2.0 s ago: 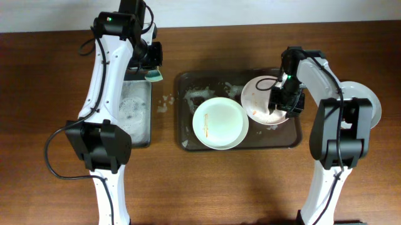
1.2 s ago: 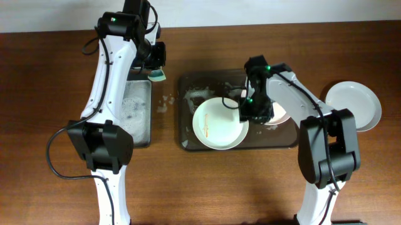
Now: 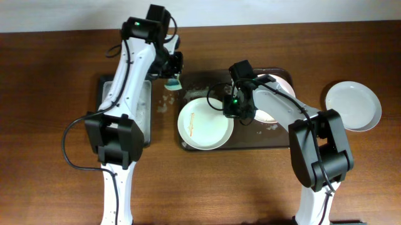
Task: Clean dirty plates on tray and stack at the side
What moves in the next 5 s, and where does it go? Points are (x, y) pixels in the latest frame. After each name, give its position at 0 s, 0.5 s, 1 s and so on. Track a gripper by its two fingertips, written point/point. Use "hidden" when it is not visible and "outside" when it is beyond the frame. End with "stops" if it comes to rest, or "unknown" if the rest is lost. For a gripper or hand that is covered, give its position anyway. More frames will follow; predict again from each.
pale green plate: (206, 124) (206, 124) (206, 121) (206, 118) (207, 115) (208, 114) stops
green and yellow sponge: (173, 83) (175, 80) (181, 90) (186, 101) (190, 108) (192, 112) (197, 114) (206, 111) (205, 107) (196, 104) (196, 105)
robot's left gripper: (177, 77)/(177, 77) (178, 78)/(178, 78) (179, 84)/(179, 84) (190, 91)/(190, 91) (199, 108)/(199, 108) (194, 124)/(194, 124) (199, 106)/(199, 106) (209, 111)/(209, 111) (211, 100)/(211, 100) (193, 107)/(193, 107) (205, 113)/(205, 113)

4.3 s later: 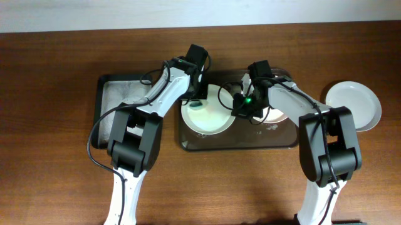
green and yellow sponge: (196, 103) (196, 105) (196, 106) (195, 108) (202, 110) (208, 112) (199, 107) (188, 114) (194, 117) (198, 113) (191, 117)
robot's left gripper: (197, 99)/(197, 99) (198, 114)/(198, 114) (208, 108)/(208, 108) (196, 104)/(196, 104) (204, 121)/(204, 121) (215, 110)/(215, 110) (200, 102)/(200, 102) (192, 114)/(192, 114) (199, 117)/(199, 117) (201, 107)/(201, 107) (193, 120)/(193, 120)

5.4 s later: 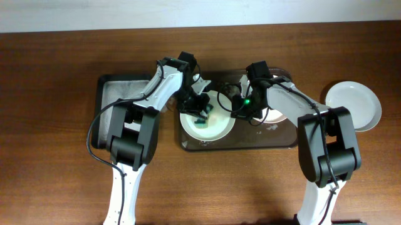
green and yellow sponge: (203, 118) (195, 119) (187, 120) (192, 120) (197, 121) (195, 116) (197, 114) (207, 117) (193, 109) (183, 109) (181, 87)
robot's left gripper: (207, 118)/(207, 118) (199, 105)/(199, 105) (191, 120)/(191, 120) (198, 124)/(198, 124) (200, 118)/(200, 118) (202, 102)/(202, 102) (198, 113)/(198, 113) (214, 115)/(214, 115) (195, 105)/(195, 105) (181, 118)/(181, 118) (184, 80)/(184, 80)

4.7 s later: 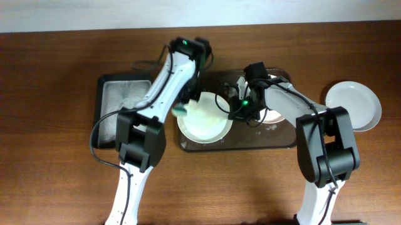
pale green plate: (205, 117) (218, 112) (244, 97) (245, 95) (245, 94) (246, 92) (247, 93) (247, 92) (251, 89) (257, 87) (264, 84)
green and yellow sponge: (180, 109) (179, 84) (173, 77) (180, 78) (187, 80) (189, 81) (164, 73) (131, 92) (122, 98) (122, 96) (123, 93)
robot's left gripper: (182, 105)/(182, 105) (177, 77)/(177, 77) (177, 69)/(177, 69) (184, 70)/(184, 70) (192, 72)/(192, 72) (193, 72)/(193, 72) (172, 67)/(172, 67) (127, 92)/(127, 92) (120, 93)/(120, 93) (121, 87)/(121, 87) (124, 85)/(124, 85)
robot's right gripper: (230, 118)/(230, 118) (239, 110)/(239, 110) (275, 96)/(275, 96) (270, 92)/(270, 92) (278, 91)/(278, 91) (278, 91)/(279, 91) (279, 92)/(279, 92) (279, 92)/(279, 92) (290, 82)/(290, 82) (298, 79)/(298, 79) (291, 80)/(291, 80)

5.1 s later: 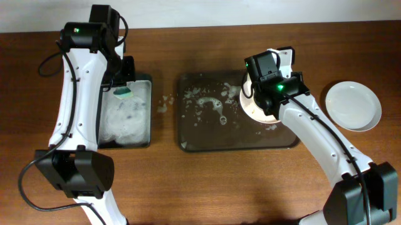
pale green plate: (266, 84) (275, 87) (334, 86) (349, 92) (351, 100) (352, 105) stops
green and yellow sponge: (123, 92) (125, 90) (126, 89) (126, 89) (126, 88) (126, 88) (128, 87) (129, 87) (129, 85) stops
robot's left gripper: (124, 84)/(124, 84) (126, 82)/(126, 82) (126, 81)/(126, 81) (126, 80)/(126, 80) (126, 80)/(126, 80) (127, 80)/(127, 80) (130, 80)/(130, 80) (130, 78)/(130, 78) (130, 77)/(130, 77) stops
robot's right gripper: (294, 80)/(294, 80) (303, 88)/(303, 88) (359, 101)/(359, 101) (397, 119)/(397, 119) (378, 123)/(379, 125) (367, 104)/(376, 117) (320, 80)/(336, 90) (281, 99)/(297, 104) (281, 104)/(296, 108) (280, 101)/(296, 106) (278, 112)/(292, 116)

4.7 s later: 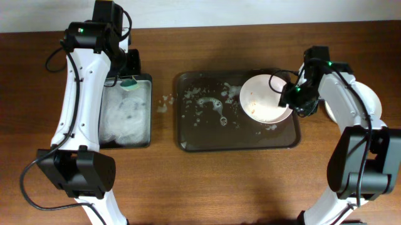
pale pink plate: (268, 99) (260, 100) (245, 109) (233, 118) (233, 118) (233, 118) (231, 117) (232, 109) (228, 104) (227, 101) (227, 97)
green and yellow sponge: (129, 84) (130, 83) (130, 83) (130, 83) (130, 83) (130, 83) (131, 82) (152, 80) (197, 84) (213, 103) (216, 103)
robot's left gripper: (130, 75)/(130, 75) (130, 74)/(130, 74) (130, 74)/(130, 74) (130, 74)/(130, 74) (130, 74)/(130, 74) (130, 74)/(130, 74) (130, 74)/(130, 74) (152, 71)/(152, 71) (202, 80)/(202, 80) (218, 100)/(218, 100) (220, 103)/(220, 103)
robot's right gripper: (279, 106)/(294, 111) (279, 117)/(288, 119) (256, 129)/(263, 130) (253, 99)/(273, 95) (251, 108)/(262, 104) (251, 107)/(257, 105) (253, 108)/(253, 108) (255, 112)/(255, 113) (252, 110)/(252, 110) (251, 104)/(251, 104) (251, 103)/(251, 104)

